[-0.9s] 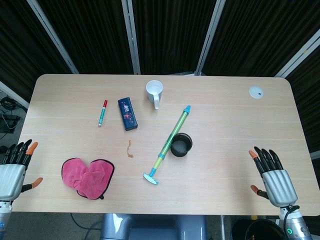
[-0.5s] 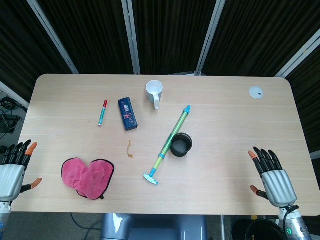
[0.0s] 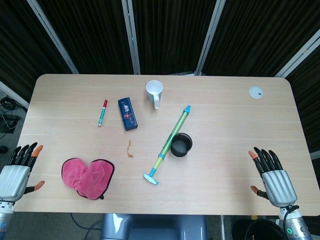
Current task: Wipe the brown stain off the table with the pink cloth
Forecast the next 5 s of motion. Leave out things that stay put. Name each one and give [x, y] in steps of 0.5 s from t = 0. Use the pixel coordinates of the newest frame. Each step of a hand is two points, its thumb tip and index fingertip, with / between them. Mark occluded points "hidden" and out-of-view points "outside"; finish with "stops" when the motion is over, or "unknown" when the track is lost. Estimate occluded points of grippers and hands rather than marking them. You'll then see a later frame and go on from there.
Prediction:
pink cloth: [89, 178] [89, 178] [89, 178] [90, 176] [102, 161] [123, 147] [135, 148] [137, 153] [116, 151] [100, 148] [119, 147]
left robot hand: [44, 181]/[42, 146] [59, 190]/[69, 155] [77, 196]/[92, 164] [86, 189]/[97, 171] [97, 168]/[105, 153] [117, 154]/[126, 139] [132, 156]/[140, 141] [138, 162]/[145, 149] [114, 162]/[120, 150] [99, 158]/[105, 145] [122, 156]/[128, 143]
right robot hand: [251, 187]/[250, 151] [253, 185]/[251, 150] [254, 185]/[253, 149] [254, 184]/[255, 149] [255, 183]/[255, 148] [256, 183]/[256, 147] [257, 182]/[257, 147] [257, 182]/[258, 147] [256, 183]/[256, 148] [254, 184]/[254, 148] [257, 183]/[258, 147]

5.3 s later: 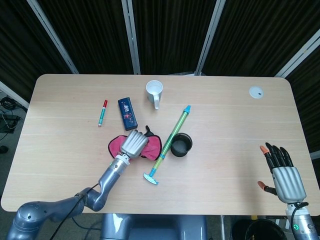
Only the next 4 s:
pink cloth: [136, 146] [145, 146] [130, 145] [105, 139] [96, 125] [94, 118] [92, 126] [93, 140] [94, 141]
teal marker with red cap: [102, 113] [102, 113] [102, 113] [100, 110] [95, 103] [91, 97] [89, 93] stops
left robot hand: [142, 155]/[148, 142] [149, 155]/[155, 142] [131, 157]/[138, 144] [106, 148]/[112, 135] [93, 132]/[97, 116] [88, 126]/[93, 109] [84, 128]/[87, 105] [76, 142]/[74, 108] [65, 155]/[60, 119]
right robot hand: [258, 182]/[261, 146] [258, 182]/[259, 146] [256, 183]/[256, 148] [254, 184]/[253, 149] [251, 186]/[249, 151] [249, 186]/[247, 152] [248, 187]/[246, 152] stops

